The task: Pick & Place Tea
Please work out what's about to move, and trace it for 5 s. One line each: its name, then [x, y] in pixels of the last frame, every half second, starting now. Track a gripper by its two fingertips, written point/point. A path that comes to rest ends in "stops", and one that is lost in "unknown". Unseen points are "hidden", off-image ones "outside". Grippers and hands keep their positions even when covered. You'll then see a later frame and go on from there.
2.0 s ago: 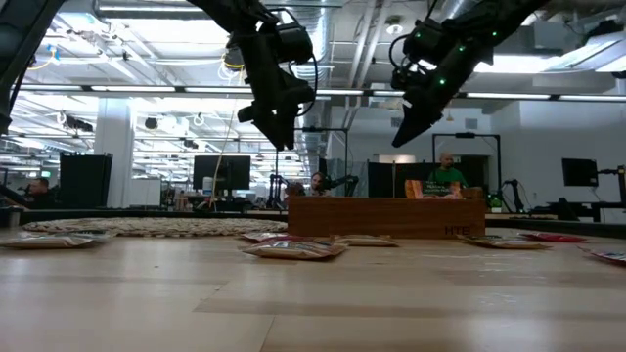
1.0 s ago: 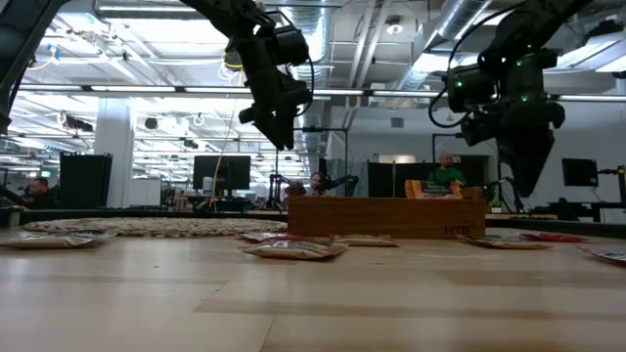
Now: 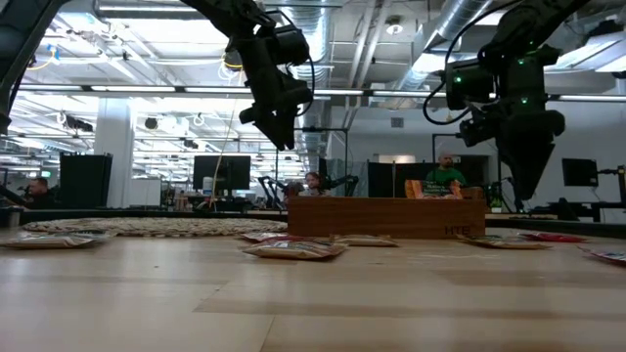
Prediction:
red tea packet: [553, 237] [553, 237] [553, 237] [553, 237] [553, 237] [552, 237] [551, 236] [548, 229] [531, 199] [515, 170] [422, 122]
robot's left gripper: [284, 151]/[291, 150] [304, 155]/[311, 153] [324, 122]/[332, 117] [278, 106]/[284, 99] [253, 108]/[259, 100] [250, 112]/[257, 104] stops
robot's right gripper: [525, 200]/[523, 201] [526, 200]/[526, 201] [528, 202]/[529, 204] [528, 202]/[529, 204] [549, 232]/[548, 232] [529, 215]/[530, 215] [551, 242]/[551, 240] [545, 239]/[545, 239] [539, 221]/[539, 221] [518, 150]/[518, 150] [423, 96]/[423, 96]

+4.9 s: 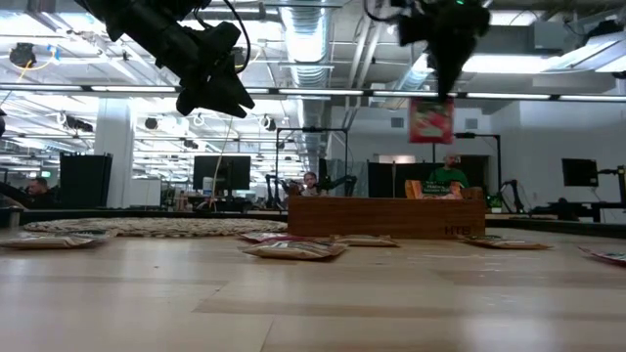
red tea packet: [431, 120] [384, 129] [373, 166] [375, 178] [377, 187] [377, 199] [378, 206] stops
robot's left gripper: [247, 116]/[254, 108] [246, 117]/[253, 109] [246, 117]/[252, 109] [245, 117]/[252, 110] [245, 117]/[252, 110] [245, 117]/[252, 110] [245, 117]/[252, 110] [244, 119]/[251, 111] [243, 120]/[250, 112] [240, 123]/[247, 116] [235, 129]/[241, 122]
robot's right gripper: [440, 102]/[440, 102] [393, 113]/[393, 113] [385, 145]/[385, 145] [383, 160]/[383, 160] [385, 161]/[385, 161] [384, 160]/[384, 160] [387, 160]/[384, 162] [472, 118]/[465, 128] [569, 149]/[554, 159] [592, 206]/[574, 211] outside/[605, 257]

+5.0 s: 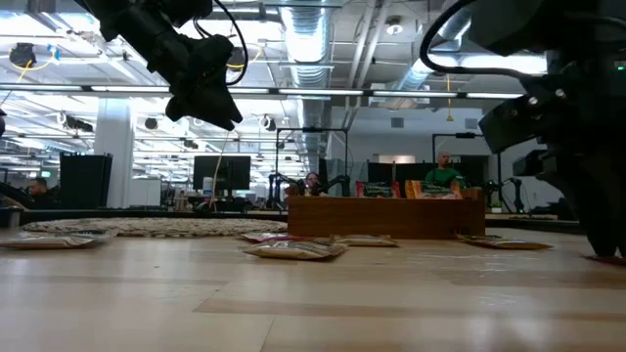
red tea packet: [618, 260] [609, 258] [612, 259] [611, 258] [613, 255] [620, 230] [537, 139] [423, 132] [383, 158] [378, 176] [378, 178]
robot's right gripper: outside/[605, 257] outside/[609, 228] outside/[619, 267] outside/[619, 269] outside outside [545, 129]/[545, 129] [410, 122]/[410, 122] [375, 145]/[375, 145] [373, 160]/[373, 160] [373, 161]/[373, 161]

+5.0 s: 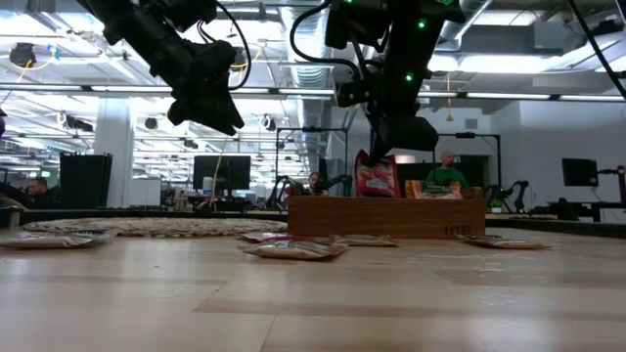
red tea packet: [378, 178] [378, 190] [379, 202] [379, 209] stops
robot's right gripper: [373, 161]/[373, 161] [373, 168]/[373, 168] [376, 169]/[373, 161] [357, 154]/[354, 149] [367, 165]/[362, 164] [375, 197]/[370, 197] [362, 189]/[360, 193] [377, 182]/[372, 183] [379, 195]/[376, 196] [379, 190]/[376, 192] [356, 181]/[356, 181]

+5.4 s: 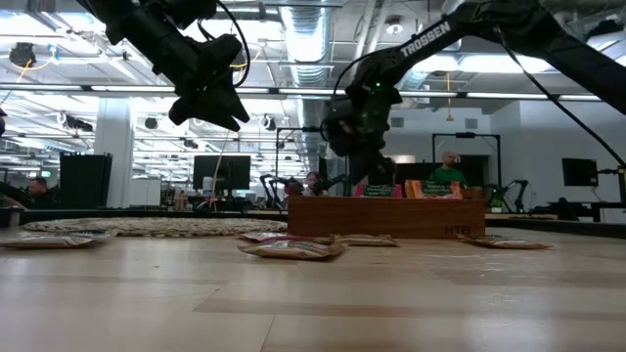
robot's right gripper: [353, 183]/[353, 183] [352, 187]/[352, 187] [358, 210]/[358, 210] [362, 212]/[362, 212] [362, 224]/[363, 224] [370, 225]/[370, 225] [397, 222]/[397, 222] [390, 209]/[390, 209] [374, 214]/[374, 214] [383, 228]/[383, 228] [383, 227]/[383, 227]

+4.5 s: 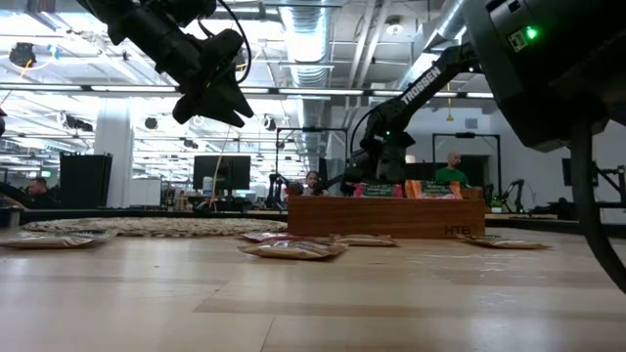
robot's right gripper: [383, 228]/[383, 228] [383, 227]/[383, 227] [417, 225]/[417, 225] [445, 218]/[445, 218] [444, 189]/[445, 189] [458, 211]/[475, 209] [462, 228]/[478, 226] [469, 233]/[477, 232] [475, 233]/[475, 233] [474, 219]/[474, 219] [433, 183]/[433, 183]

